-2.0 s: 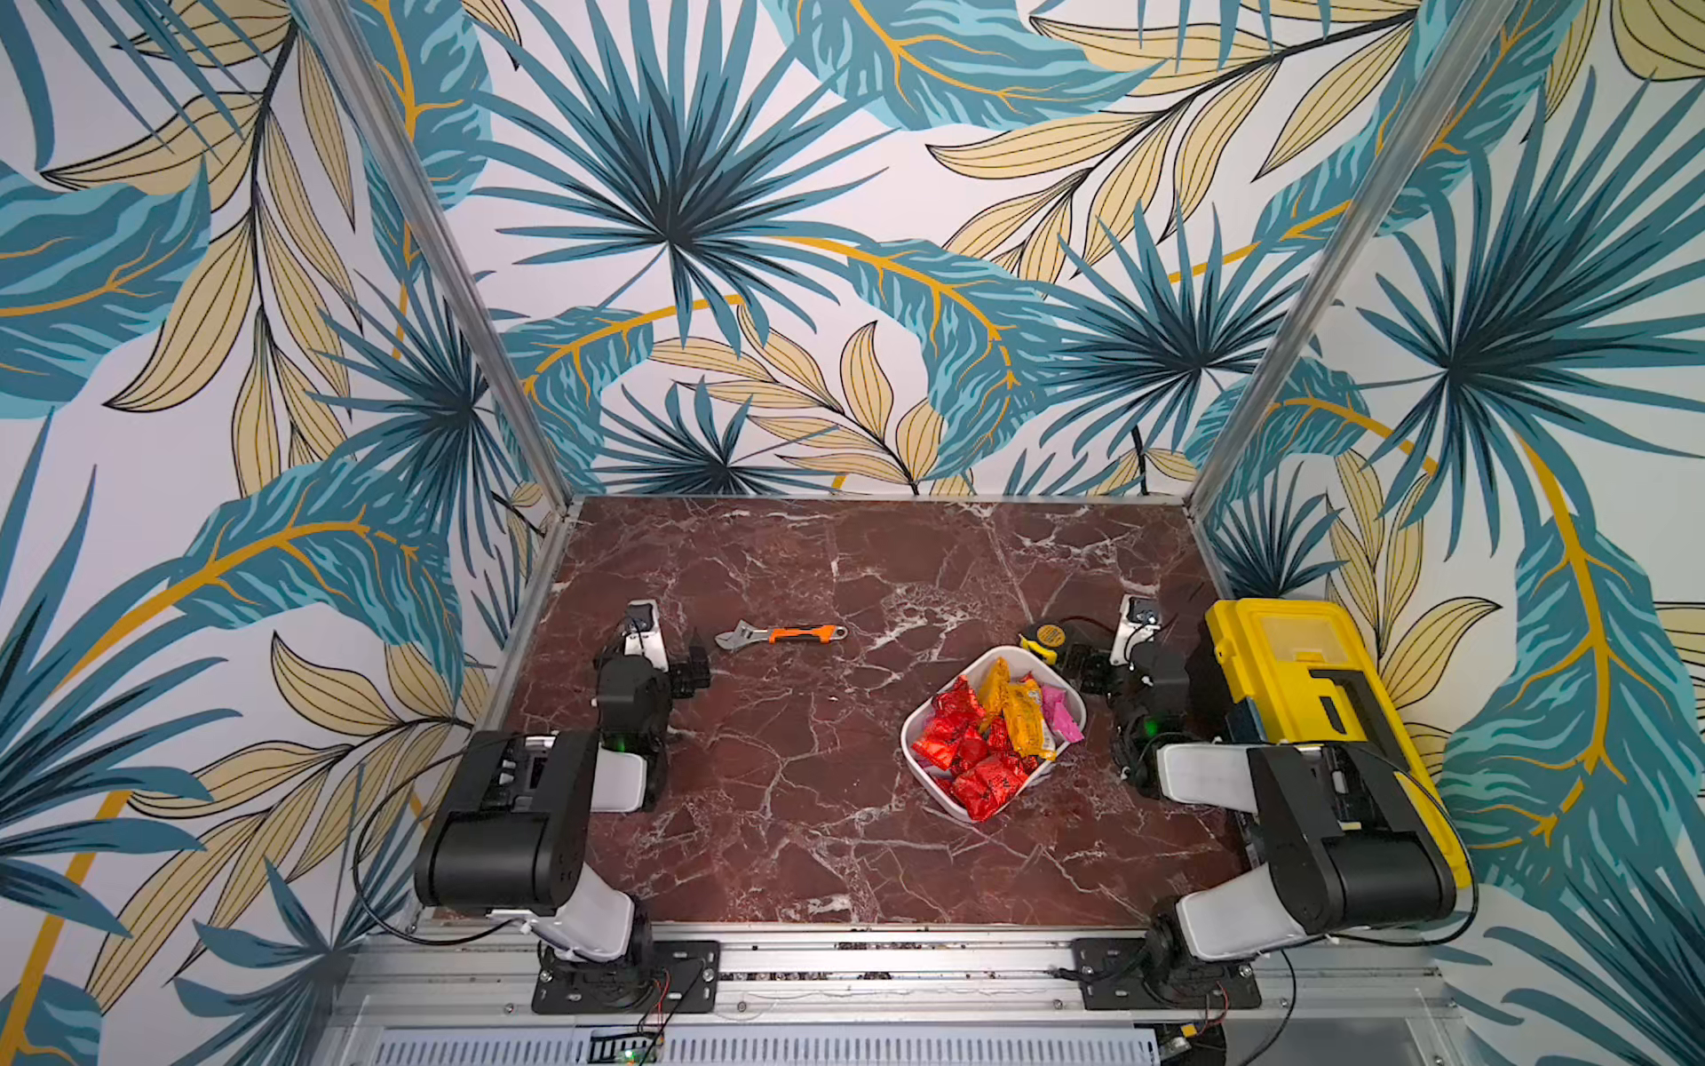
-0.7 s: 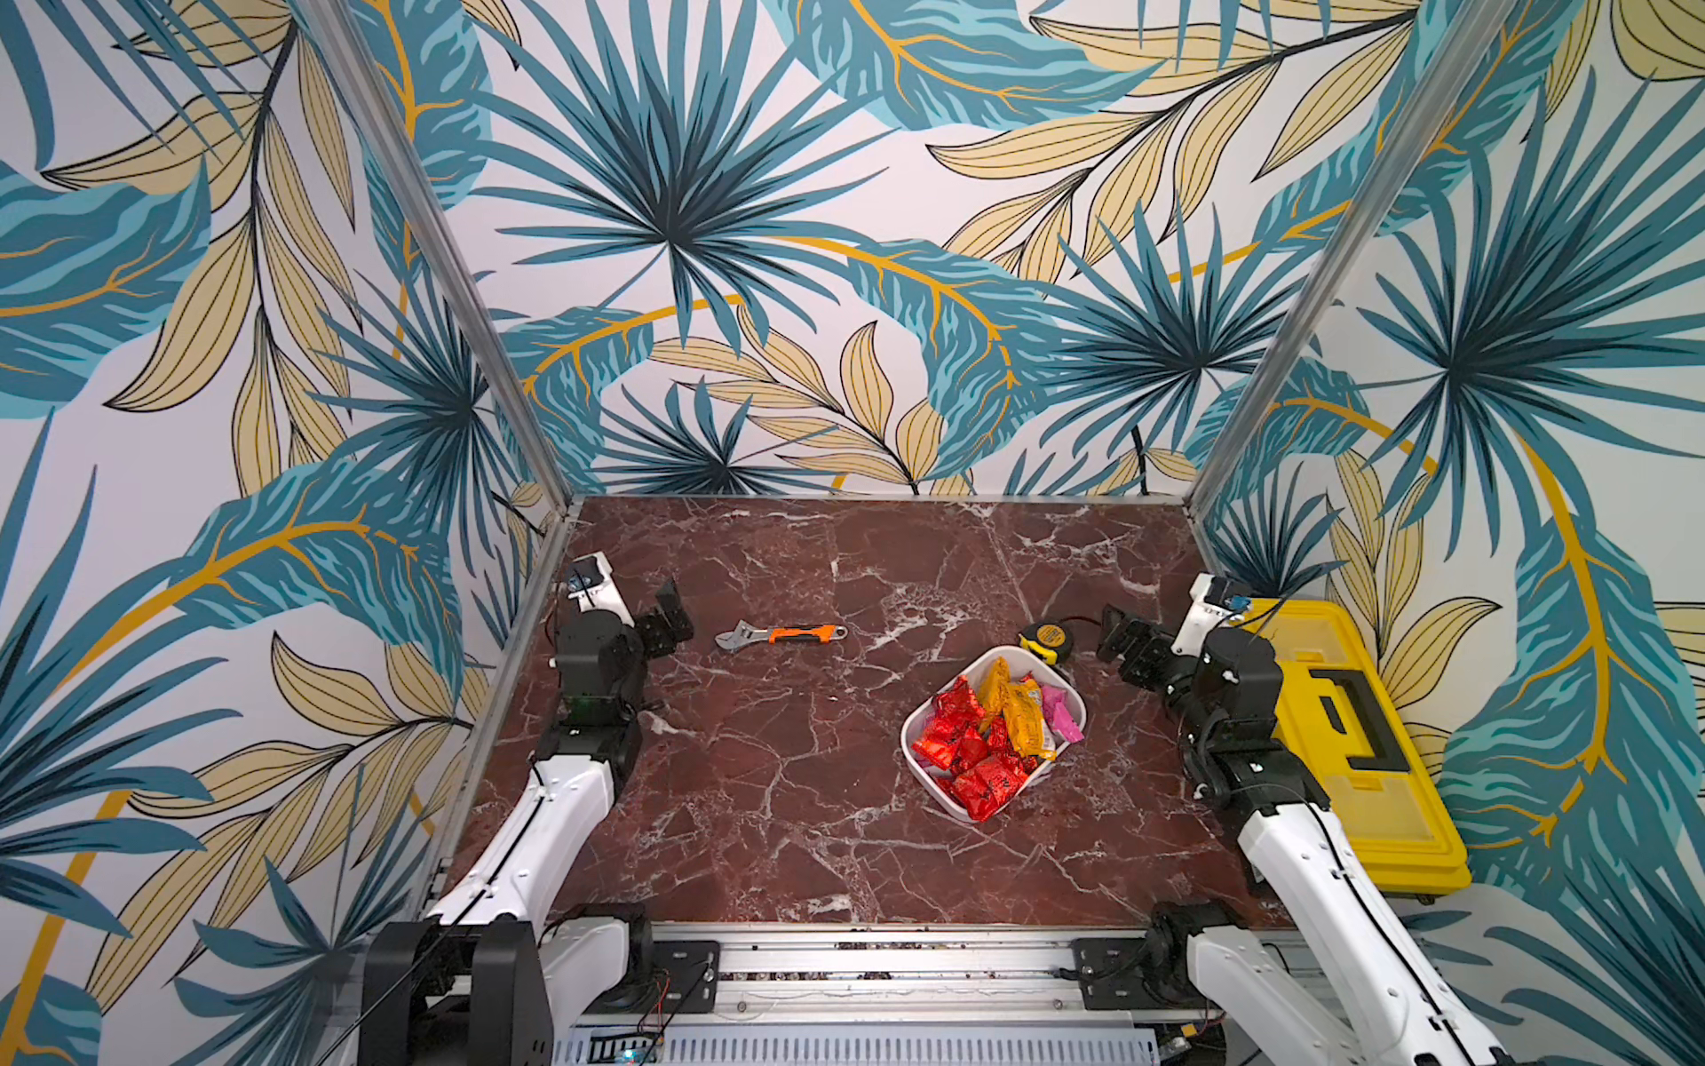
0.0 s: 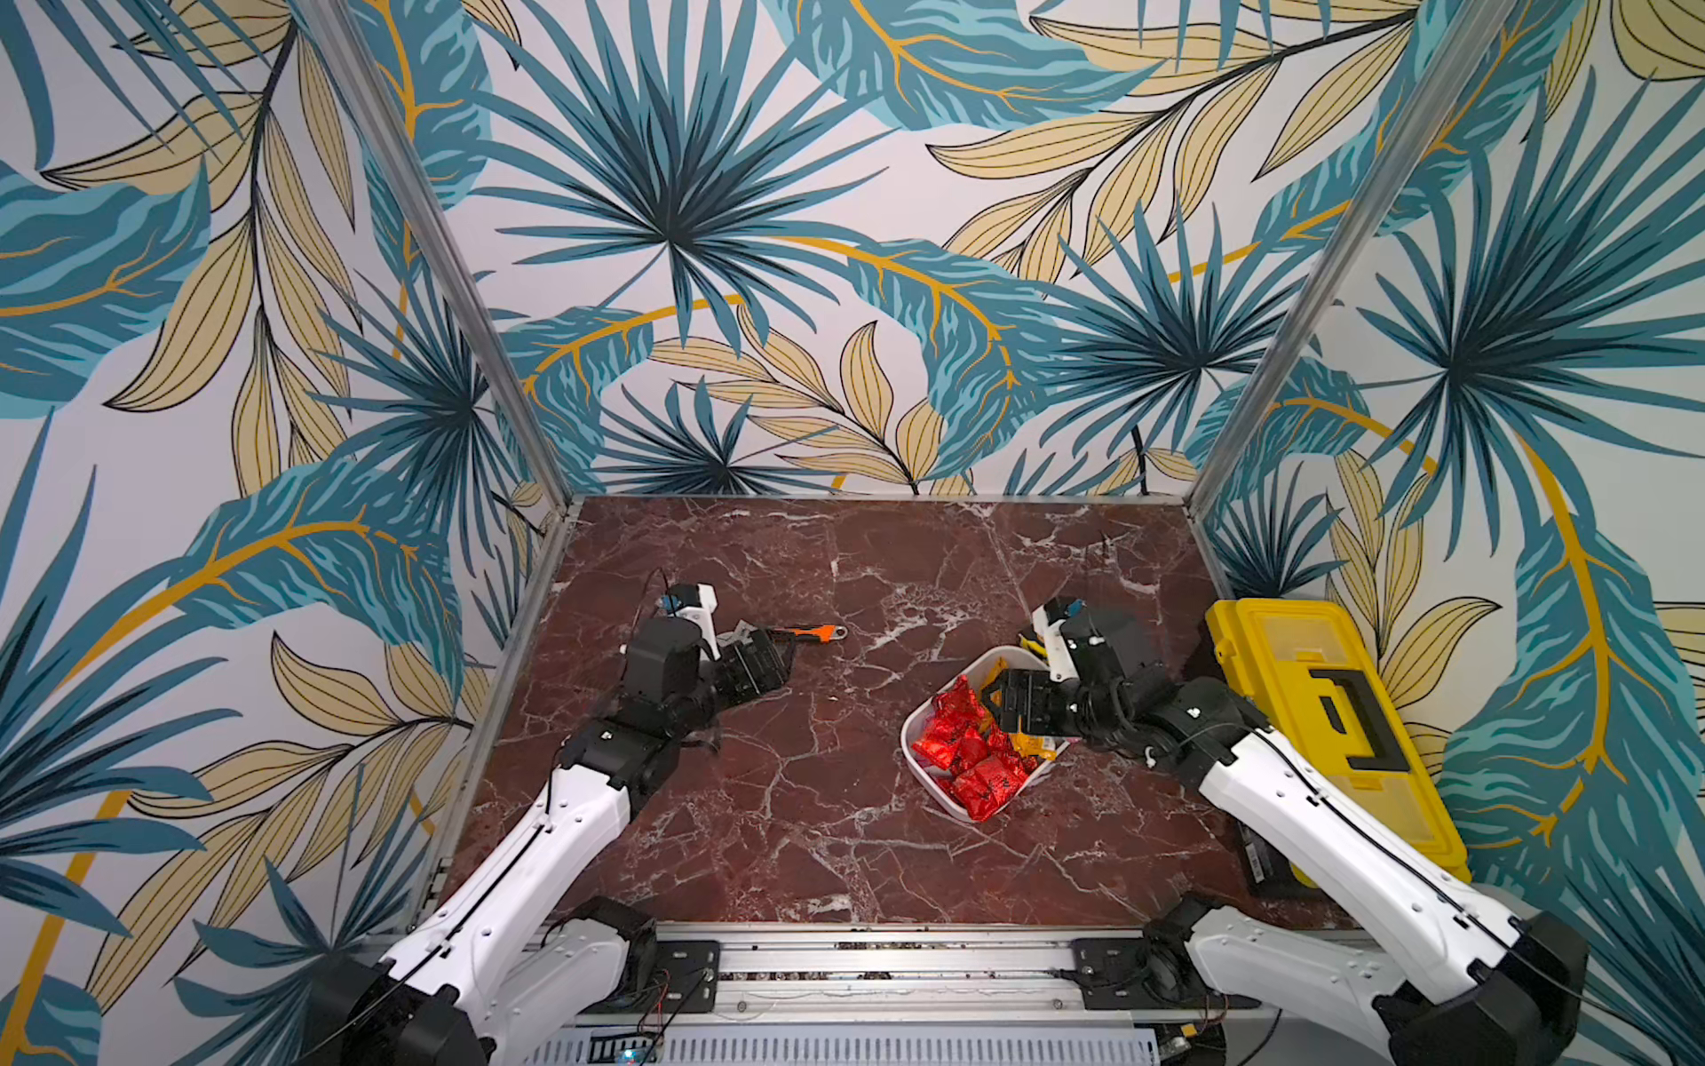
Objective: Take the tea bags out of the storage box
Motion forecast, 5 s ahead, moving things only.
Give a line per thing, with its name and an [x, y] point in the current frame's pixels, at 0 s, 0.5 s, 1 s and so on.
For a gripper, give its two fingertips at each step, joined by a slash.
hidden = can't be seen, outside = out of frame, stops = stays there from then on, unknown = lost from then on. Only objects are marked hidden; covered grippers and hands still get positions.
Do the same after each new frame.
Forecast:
red tea bag: [954, 706] [954, 706] hidden hidden hidden hidden hidden hidden [799, 754] [789, 745] [772, 729]
left gripper: [789, 677]/[778, 634] [818, 701]/[823, 666] [814, 699]/[819, 664] [813, 698]/[818, 664] [809, 698]/[813, 664] [774, 722]/[772, 689] [744, 753]/[739, 721] [744, 772]/[739, 741] [785, 765]/[784, 741] [792, 753]/[792, 731] [775, 737]/[775, 715]
right gripper: [994, 725]/[996, 677] [927, 712]/[927, 666] [923, 713]/[937, 697] [923, 716]/[940, 710] [921, 712]/[936, 707] [873, 754]/[865, 734] [825, 787]/[800, 758] [818, 790]/[791, 758] [900, 780]/[884, 734] [945, 769]/[936, 721] [965, 758]/[960, 715]

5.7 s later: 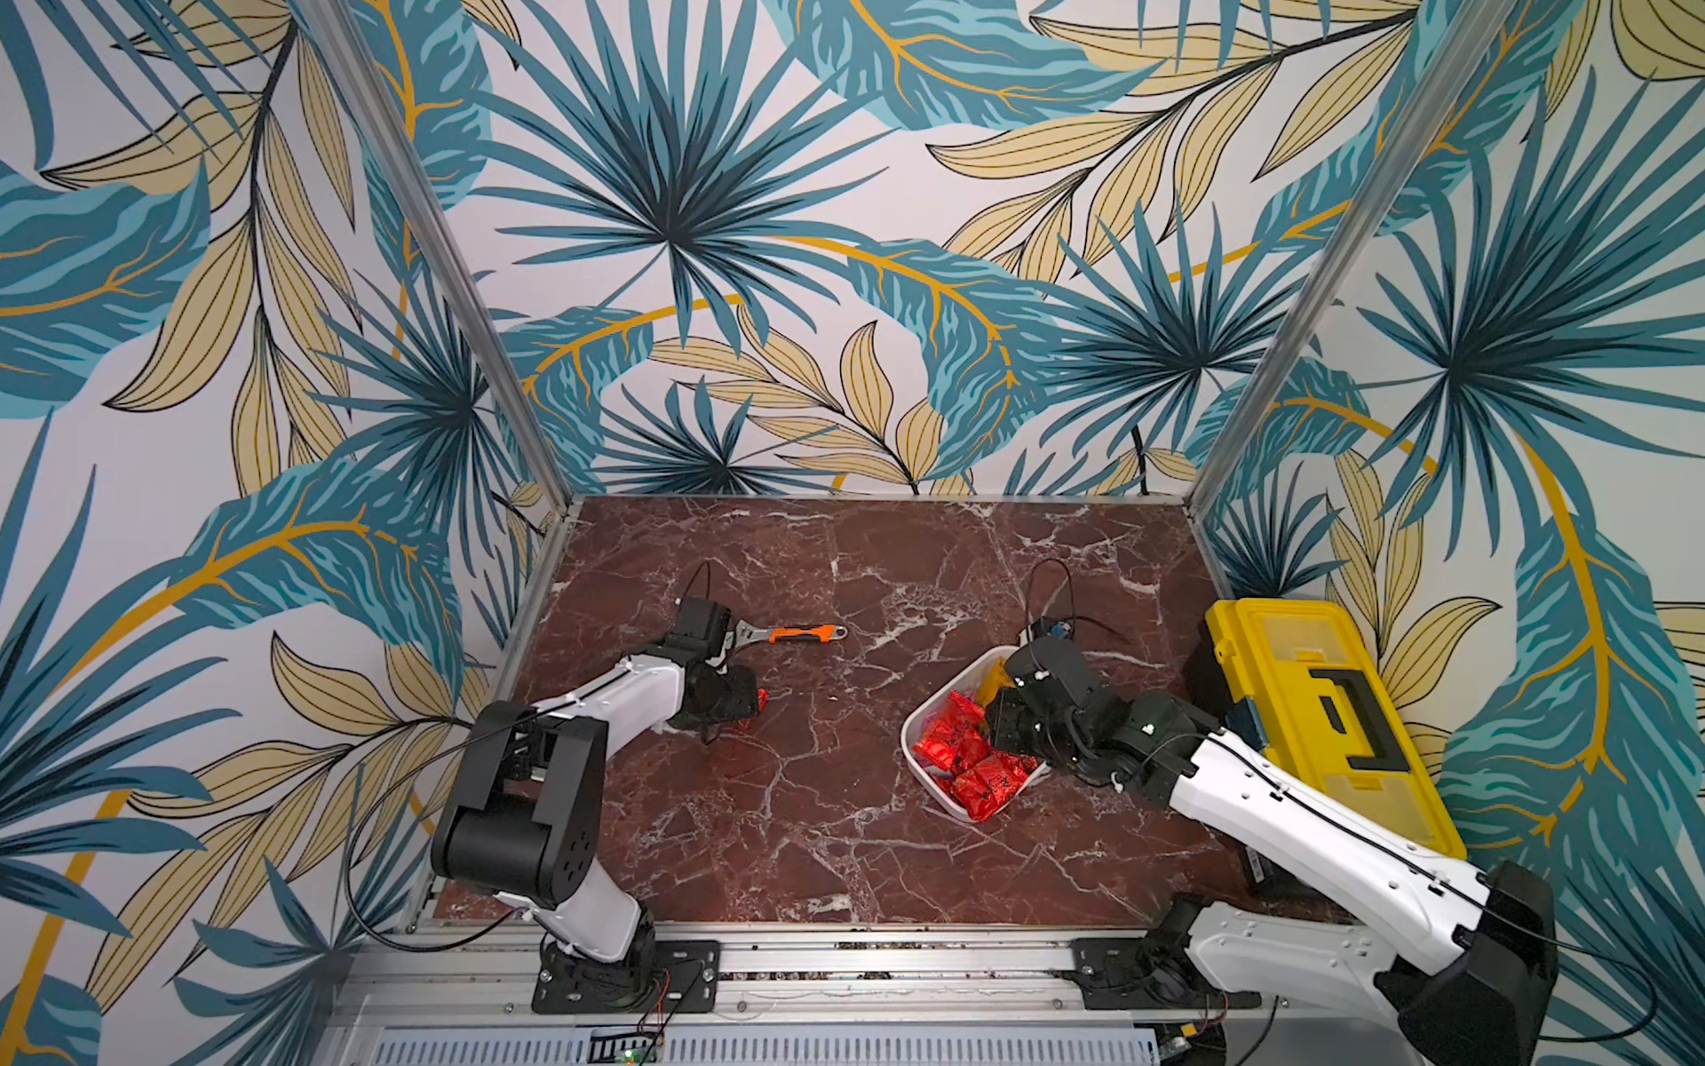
pink tea bag: hidden hidden [1060, 717] [1058, 717] [1053, 710] [1046, 691] [987, 663] [897, 634] [883, 625] [863, 652] [819, 704]
left gripper: [751, 714]/[751, 693] [765, 712]/[766, 688] [778, 709]/[780, 683] [781, 709]/[783, 682] [781, 707]/[783, 680] [788, 697]/[794, 666] [823, 680]/[835, 644] [865, 656]/[883, 621] [865, 645]/[882, 618] [852, 663]/[864, 645] [818, 707]/[825, 691]
right gripper: [994, 744]/[994, 706] [1017, 736]/[1017, 698] [1040, 729]/[1040, 689] [1044, 725]/[1042, 690] [1044, 716]/[1044, 697] [1053, 704]/[1053, 688] [1008, 684]/[1009, 669] [922, 658]/[925, 645] [910, 650]/[914, 639] [933, 676]/[930, 655] [973, 710]/[960, 675]

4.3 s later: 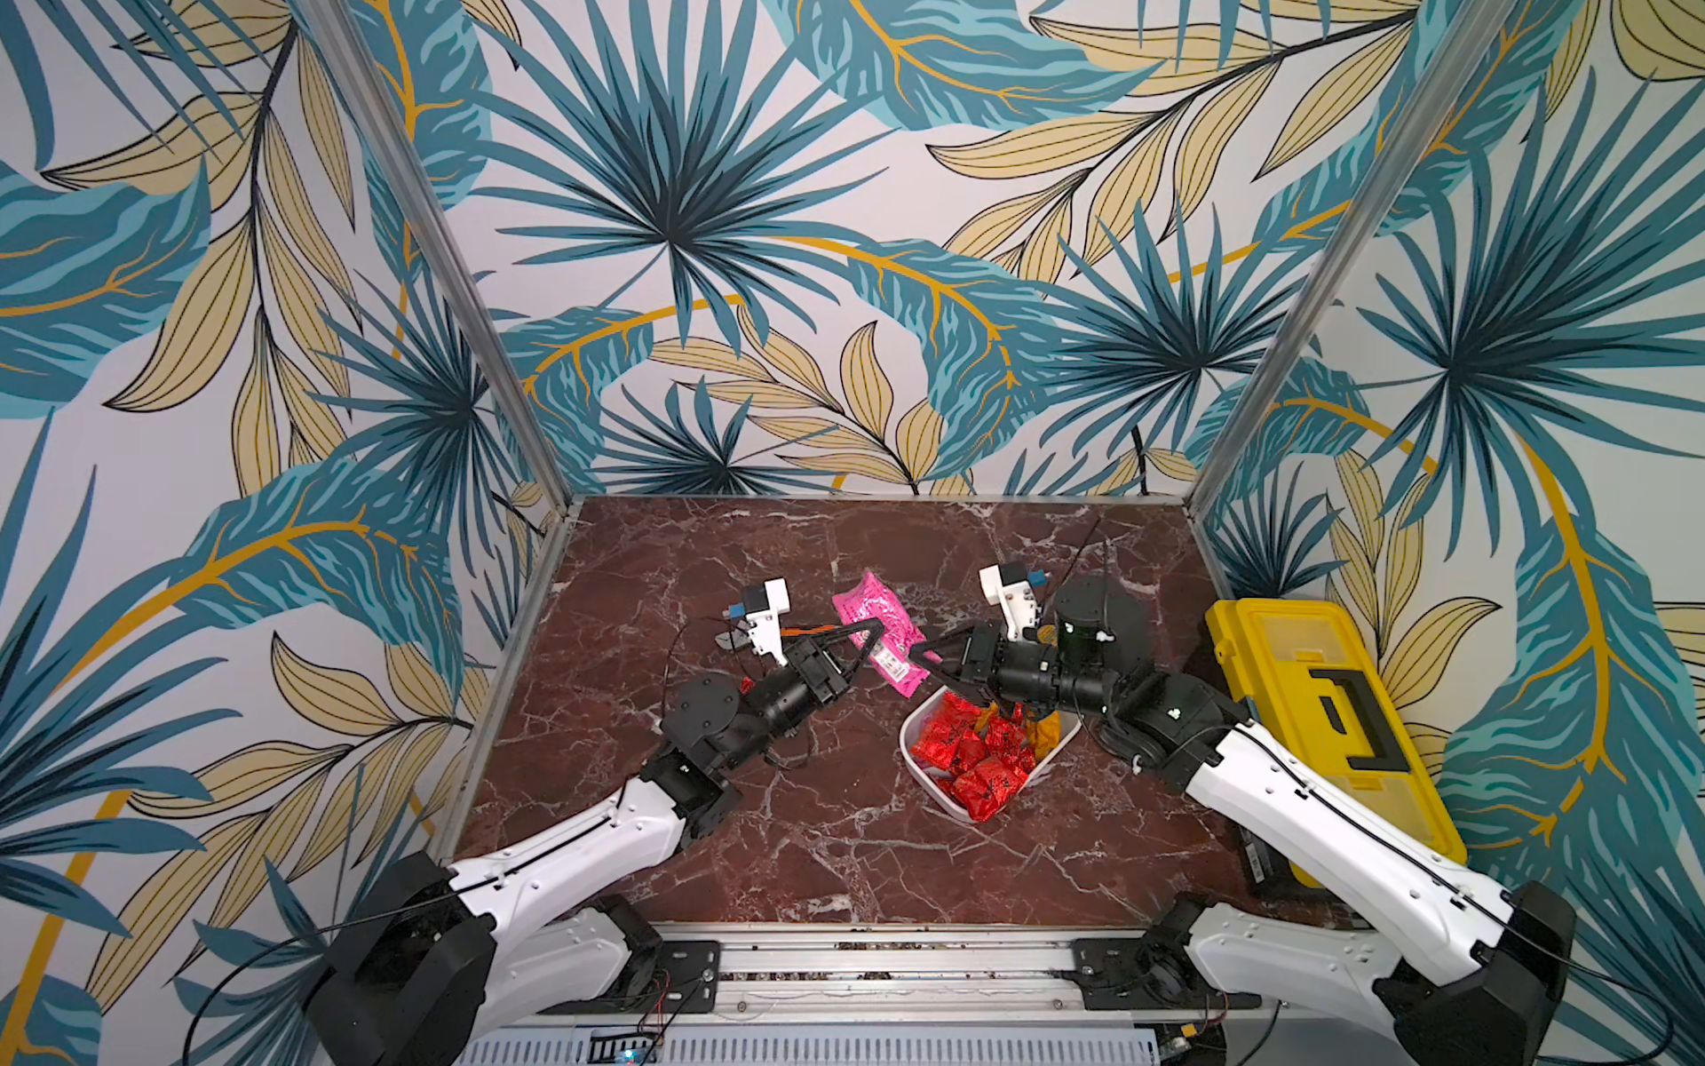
pink tea bag: [882, 632] [834, 682] [797, 736] [790, 727] stops
red tea bag: [1002, 776] [1002, 776] [1002, 776] [1002, 776] [1002, 776] [998, 774] [983, 768] [978, 756] [923, 732] [848, 716] [836, 719]
left gripper: [869, 645]/[882, 626] [828, 690]/[836, 674] [802, 733]/[807, 717] [810, 712]/[818, 685] [809, 695]/[822, 657] [796, 712]/[808, 670] [791, 720]/[802, 677] [783, 721]/[790, 678] [762, 728]/[765, 686] [751, 739]/[753, 700] [772, 744]/[772, 707]
right gripper: [908, 658]/[914, 645] [970, 704]/[954, 669] [978, 720]/[970, 685] [999, 732]/[993, 695] [997, 753]/[995, 712] [996, 781]/[1003, 744] [986, 778]/[996, 760] [983, 756]/[987, 742] [927, 716]/[931, 701] [854, 701]/[859, 688] [859, 696]/[859, 674]

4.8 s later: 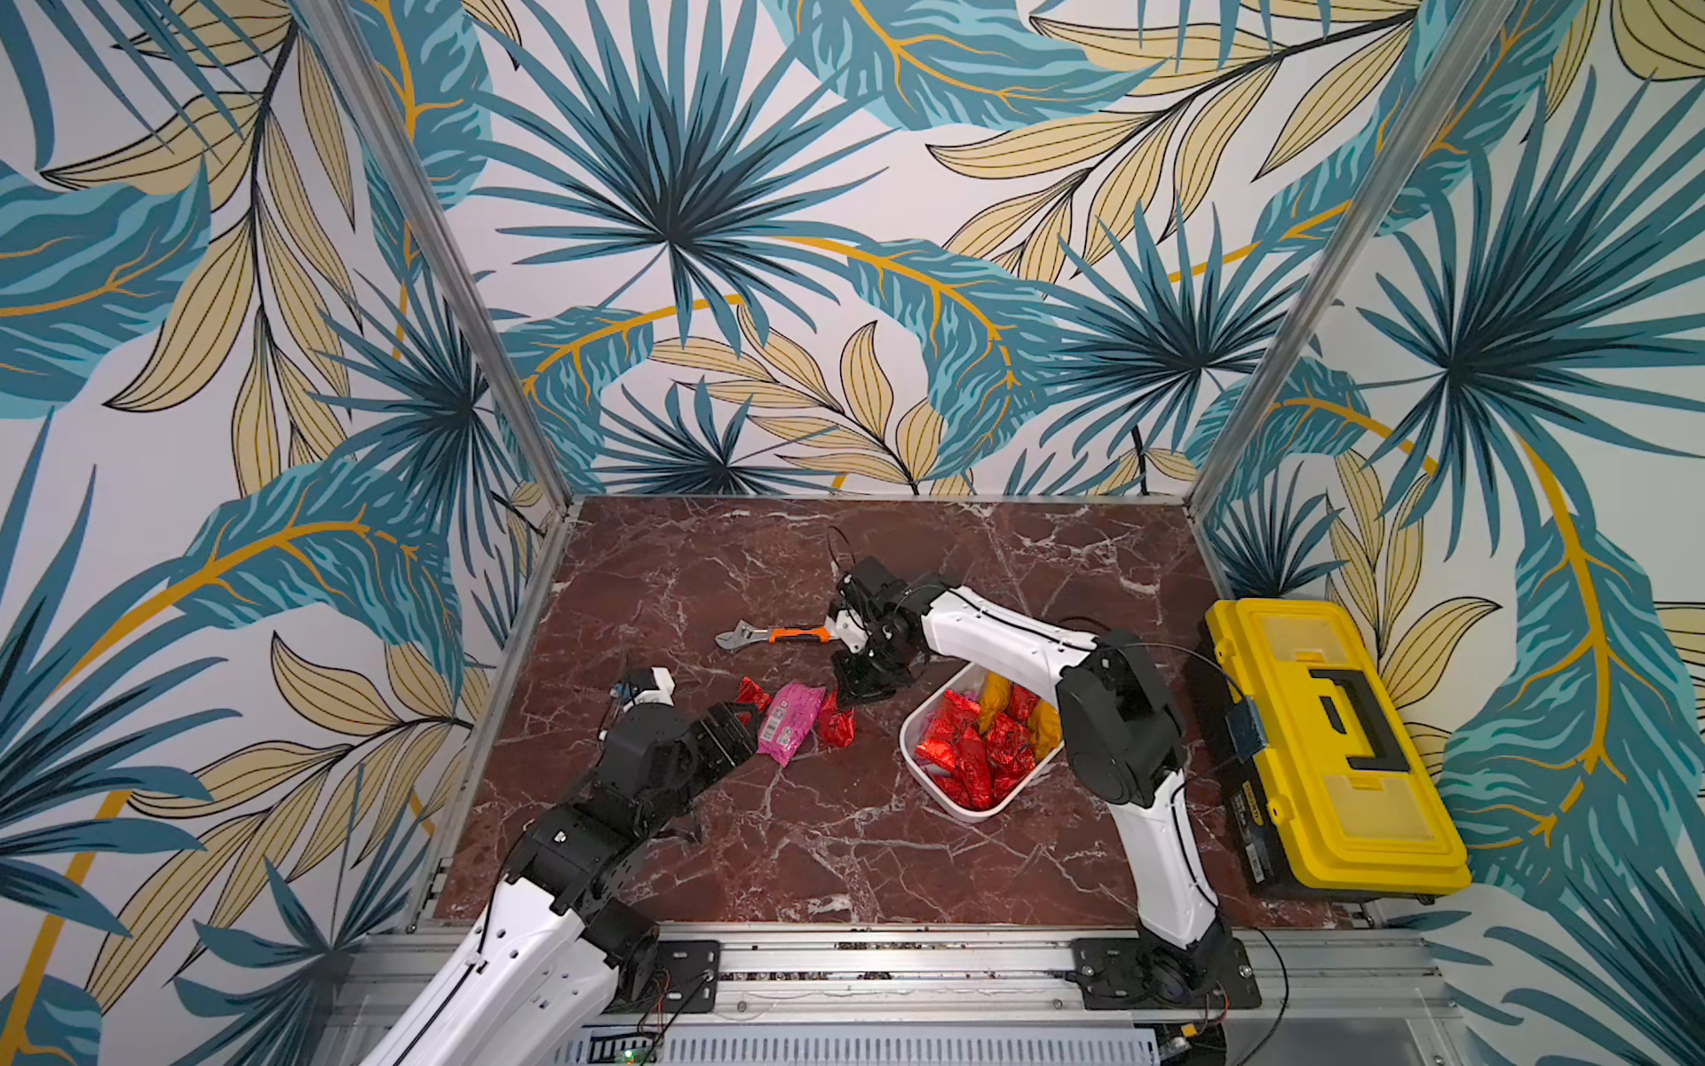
red tea bag: [943, 741] [943, 741] [943, 741] [943, 741] [943, 734] [945, 701] [919, 675] [882, 705] stops
left gripper: [751, 744]/[751, 706] [802, 746]/[802, 708] [874, 738]/[877, 702] [937, 731]/[942, 699] [942, 728]/[944, 707] [936, 701]/[938, 683] [909, 680]/[909, 664] [881, 708]/[884, 692] [885, 685]/[889, 657] [864, 682]/[870, 647] [828, 704]/[834, 665]
right gripper: [839, 706]/[844, 693] [888, 680]/[880, 646] [964, 722]/[958, 682] [1031, 770]/[1028, 728] [1029, 770]/[1026, 728] [1018, 772]/[1017, 731] [1010, 773]/[1010, 733] [1010, 773]/[1010, 733] [985, 776]/[980, 735] [961, 782]/[951, 741] [953, 782]/[942, 753]

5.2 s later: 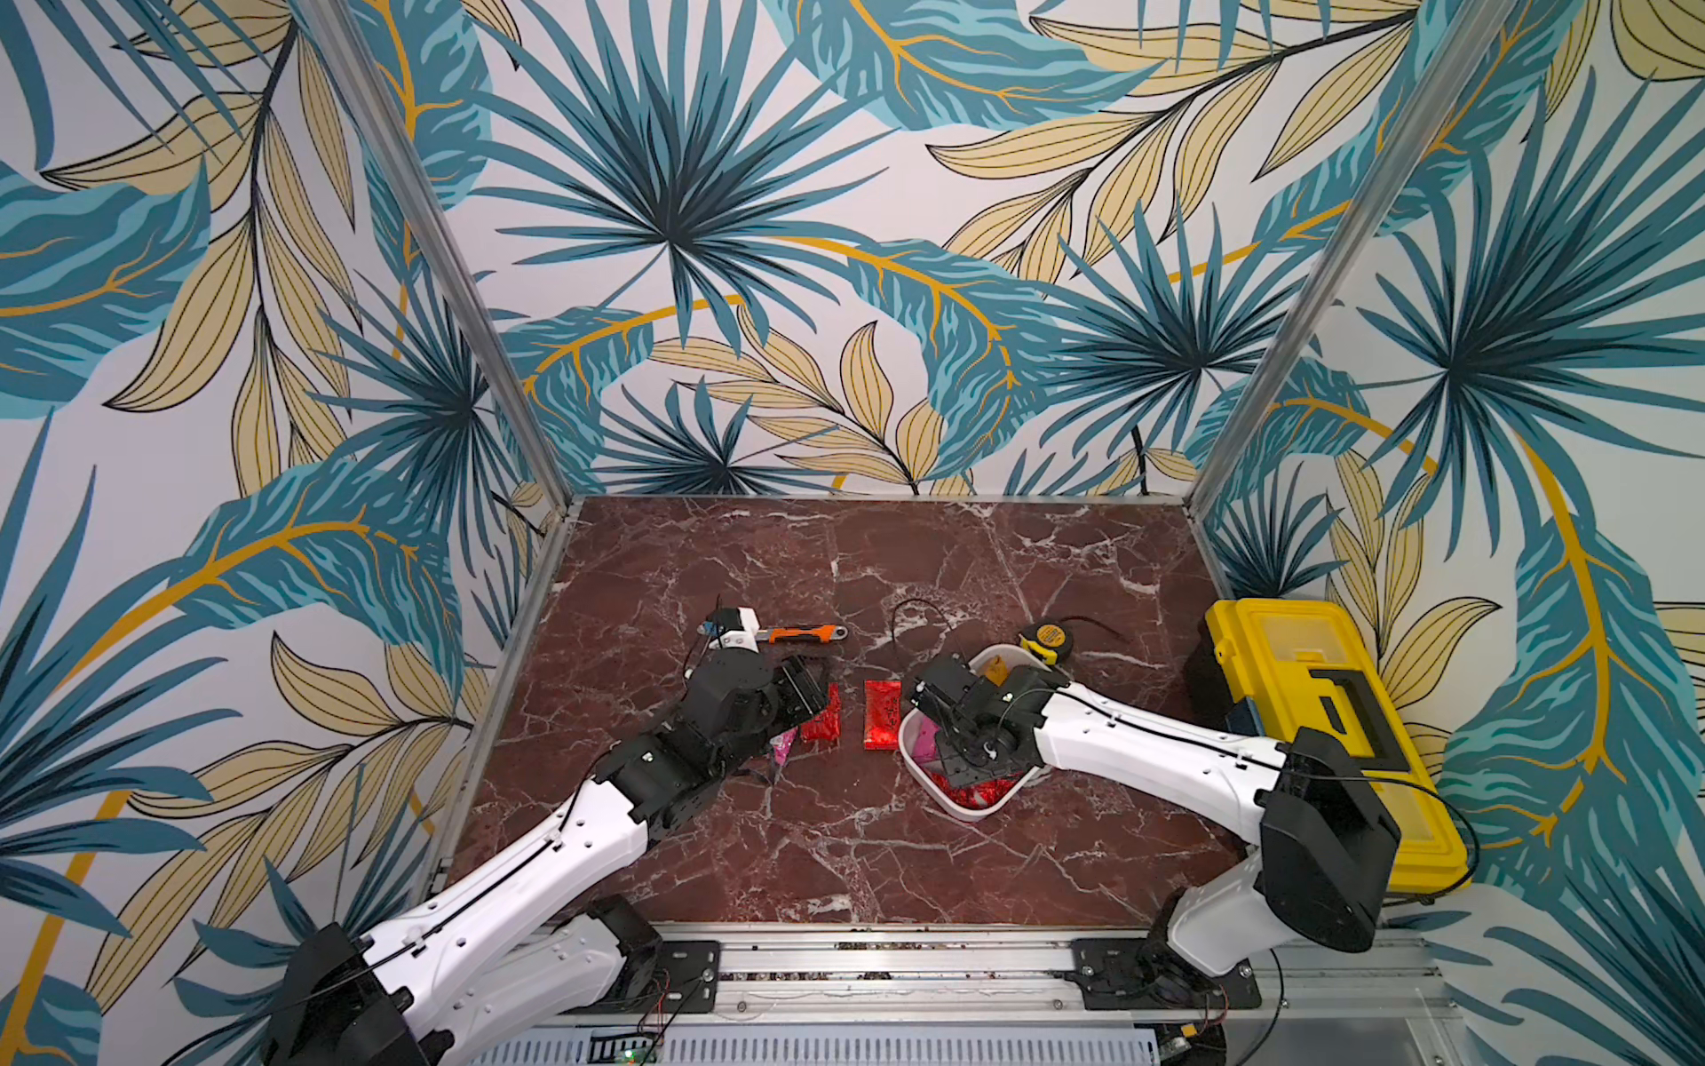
red tea bag: [967, 768] [956, 757] [847, 768] [733, 786] [694, 792] [701, 792] hidden [701, 792] hidden hidden hidden
left gripper: [821, 706]/[826, 666] [802, 704]/[805, 664] [751, 733]/[749, 693] [695, 763]/[681, 723] [689, 770]/[673, 730] [730, 755]/[720, 714] [851, 733]/[856, 690] [979, 730]/[988, 693] [1001, 719]/[1019, 691] [994, 708]/[1007, 695] [989, 699]/[999, 688]
right gripper: [954, 778]/[946, 760] [967, 754]/[962, 738] [855, 762]/[852, 746] [741, 775]/[738, 759] [708, 781]/[704, 761] [770, 777]/[760, 740] [930, 757]/[920, 712] [1051, 766]/[1043, 715] [1074, 779]/[1066, 723] [1082, 786]/[1074, 730] [1084, 789]/[1076, 730]

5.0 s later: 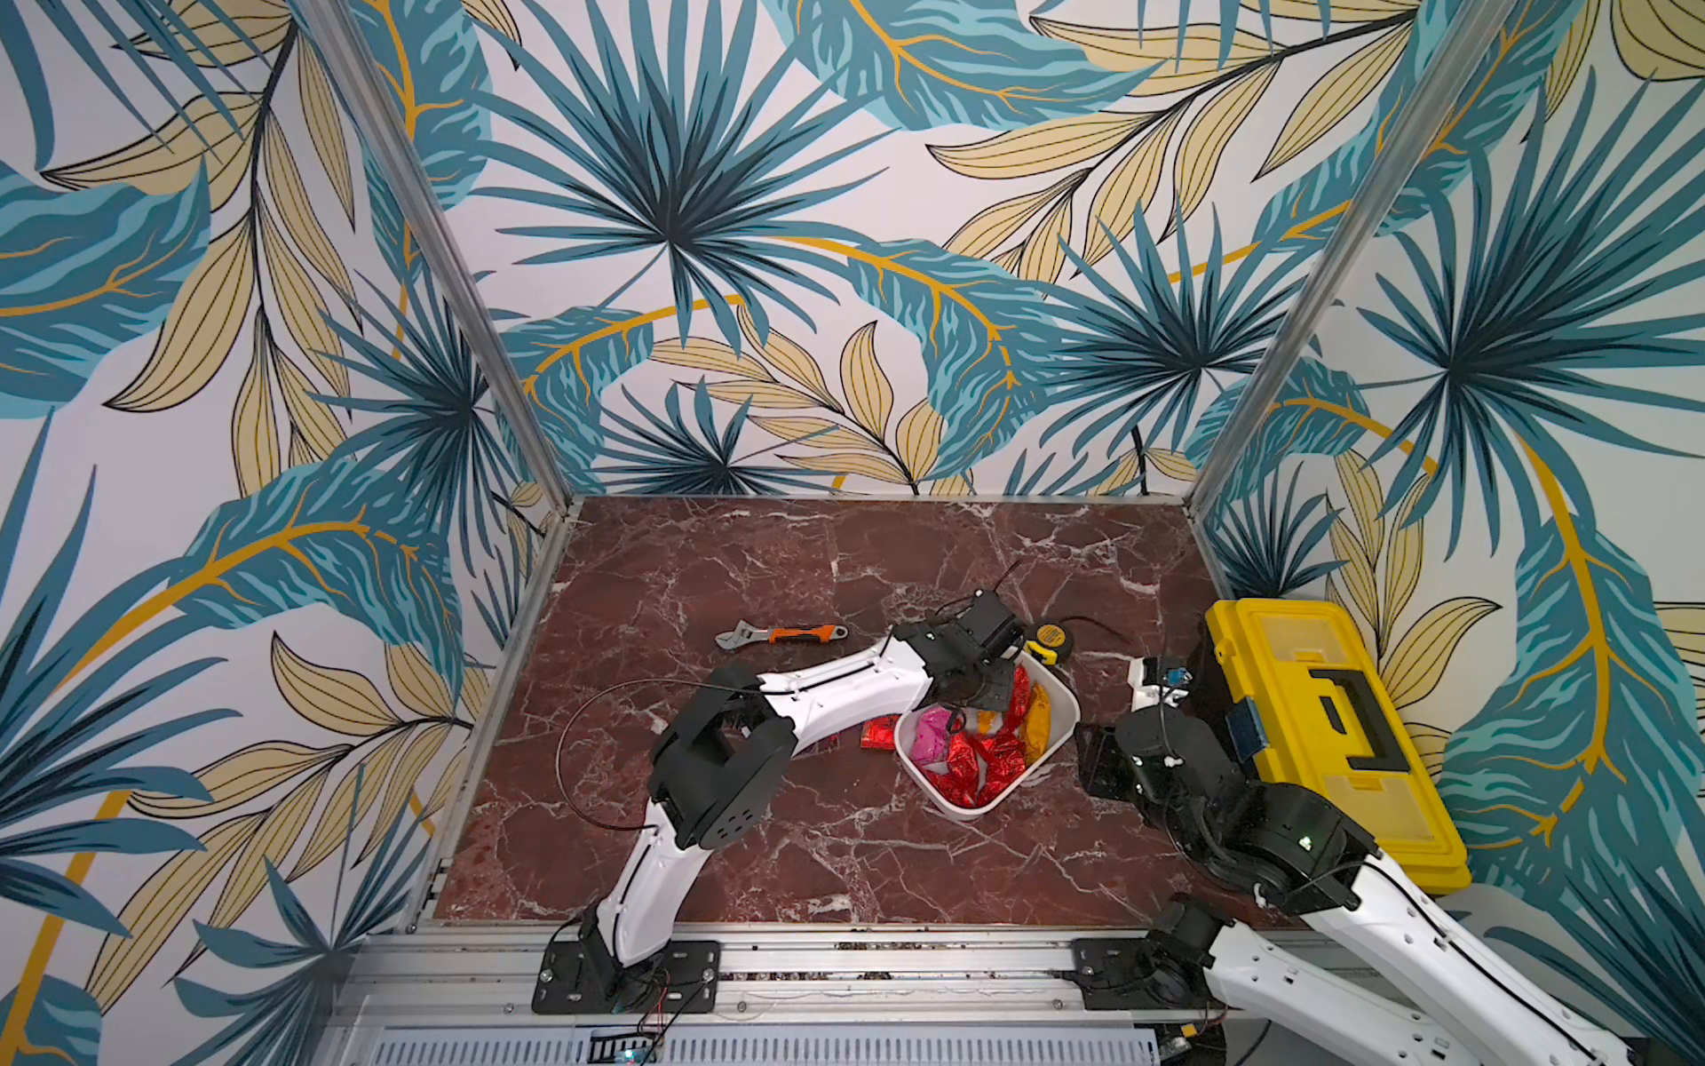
yellow tea bag: [983, 701] [964, 669] [822, 782] [777, 811] stops
left gripper: [991, 701]/[1002, 690] [956, 680]/[962, 664] [823, 788]/[833, 775] [773, 827]/[792, 805] [812, 780]/[824, 742] [864, 747]/[869, 700] [898, 746]/[905, 702] [929, 753]/[944, 713] [958, 762]/[980, 724] [969, 781]/[993, 739] [962, 781]/[986, 744]
right gripper: [1084, 789]/[1076, 730] [1076, 789]/[1068, 733] [1030, 780]/[1022, 728] [1003, 778]/[997, 732] [1022, 762]/[1026, 728] [1053, 744]/[1063, 717] [1053, 729]/[1066, 705] [1047, 724]/[1057, 703] stops

